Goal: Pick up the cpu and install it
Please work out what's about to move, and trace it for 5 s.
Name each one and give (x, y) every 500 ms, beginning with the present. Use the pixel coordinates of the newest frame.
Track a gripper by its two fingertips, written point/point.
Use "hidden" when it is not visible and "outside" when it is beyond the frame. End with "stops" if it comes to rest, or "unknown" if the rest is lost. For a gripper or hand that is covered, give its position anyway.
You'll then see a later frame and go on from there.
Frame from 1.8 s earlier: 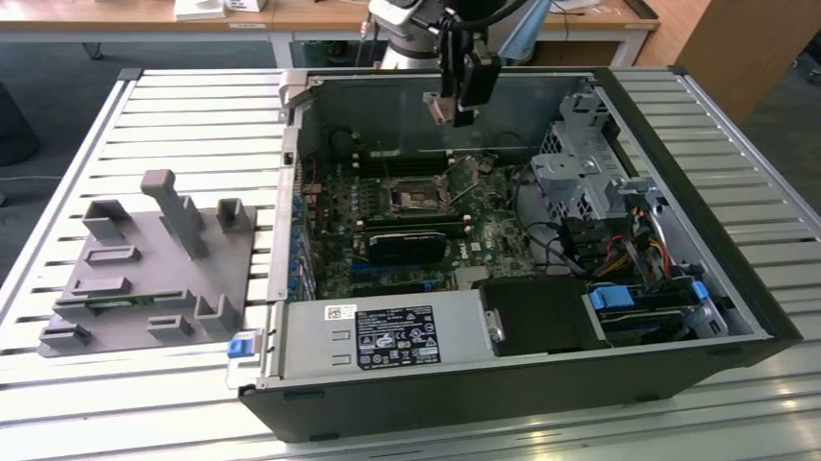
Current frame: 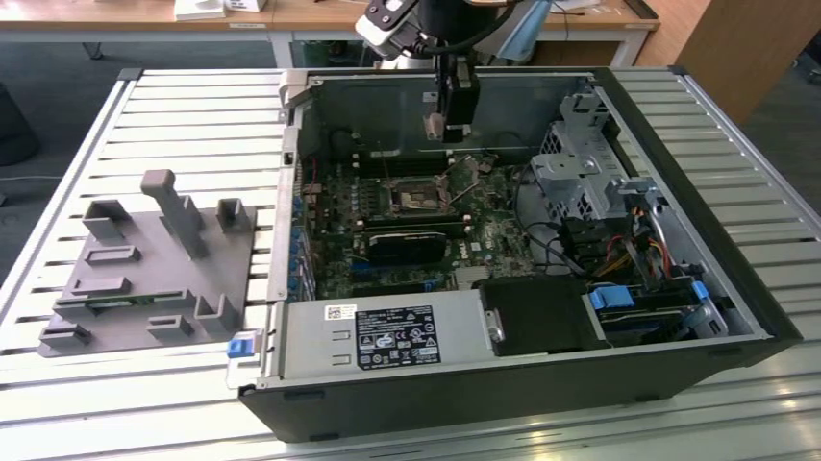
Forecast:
silver square CPU: (444, 125) (440, 130) (437, 134) (434, 138) (432, 140) (431, 143) (430, 149) (429, 154) (428, 157) stops
gripper: (450, 153)/(445, 128) (447, 157)/(444, 132) (442, 161)/(439, 136) (440, 164)/(435, 139) (437, 166)/(433, 141) (437, 169)/(433, 144) (436, 174)/(431, 149) (435, 178)/(430, 154) (434, 182)/(430, 157) (433, 185)/(429, 160) (432, 189)/(428, 165)

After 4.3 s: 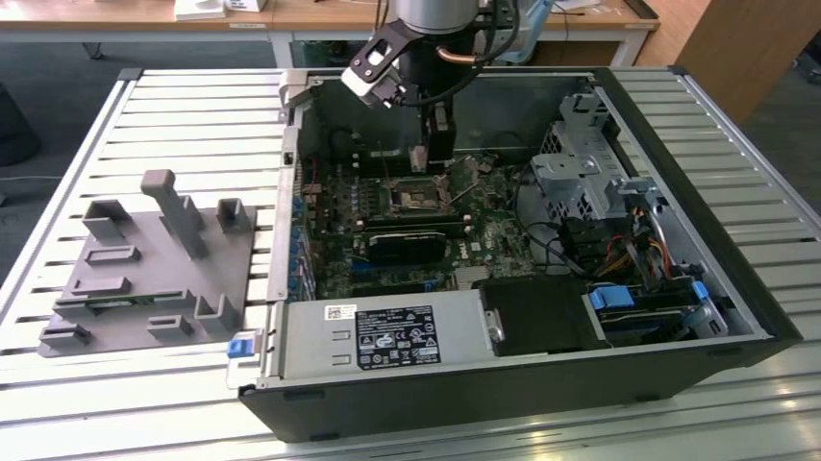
silver square CPU: (428, 159) (427, 162) (425, 165) (424, 169) (423, 172) (422, 174) (422, 176) (422, 177) (421, 179) stops
gripper: (434, 183)/(429, 159) (432, 188)/(428, 163) (431, 190)/(427, 166) (429, 194)/(424, 170) (429, 197)/(423, 173) (428, 199)/(423, 175) (428, 200)/(422, 176) (427, 201)/(422, 178) stops

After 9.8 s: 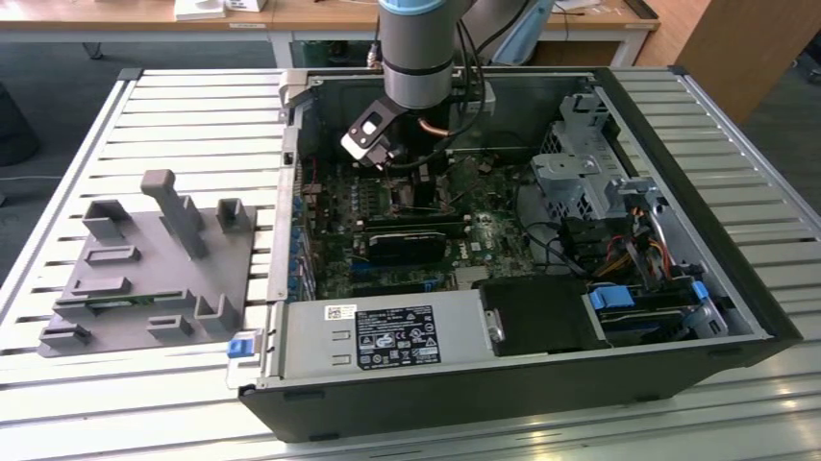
gripper: (420, 218)/(416, 194) (421, 219)/(416, 192) (420, 218)/(416, 192) (420, 218)/(416, 192) (420, 218)/(416, 192) (420, 217)/(416, 191) (421, 214)/(416, 189) (420, 207)/(417, 192) (419, 202)/(418, 195) stops

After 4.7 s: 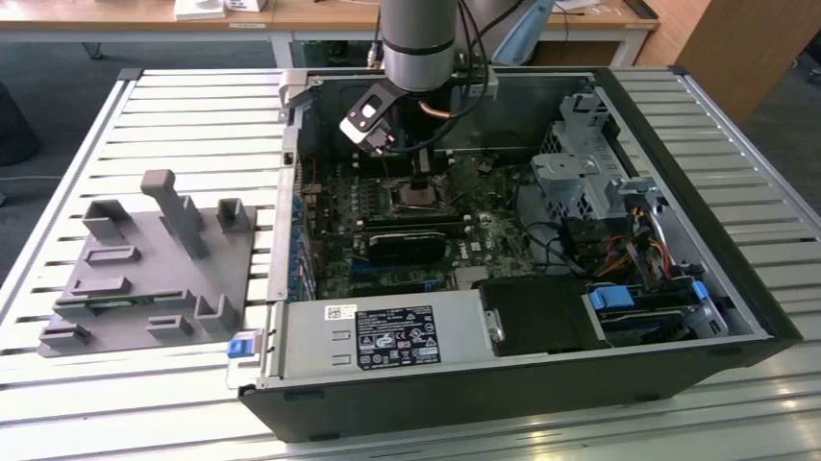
gripper: (419, 196)/(419, 196) (419, 195)/(419, 195) (419, 192)/(419, 192) (420, 189)/(419, 189) (420, 185)/(420, 185) (419, 181)/(419, 180) (420, 170)/(420, 170) (420, 169)/(420, 169) (424, 171)/(423, 170) (434, 171)/(434, 171) (442, 170)/(442, 170)

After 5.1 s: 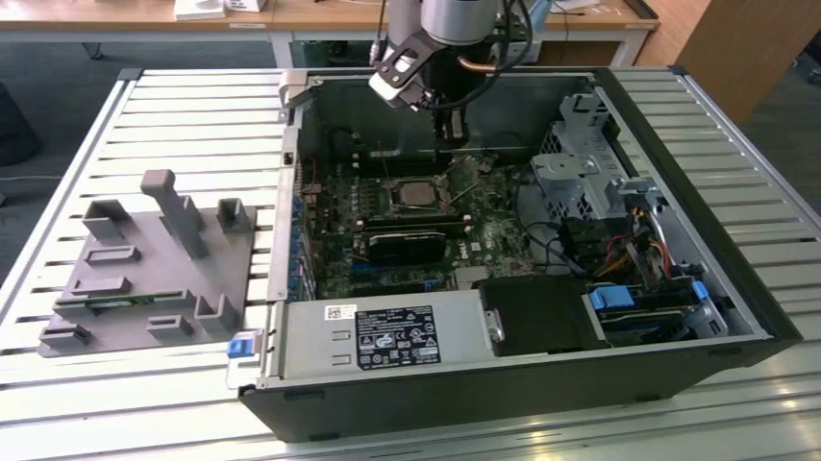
gripper: (442, 170)/(442, 170) (448, 171)/(447, 171) (455, 172)/(455, 171) (459, 172)/(459, 172) (465, 171)/(465, 171) (470, 170)/(470, 170) (476, 170)/(476, 170) (481, 169)/(481, 169) (485, 169)/(485, 168) stops

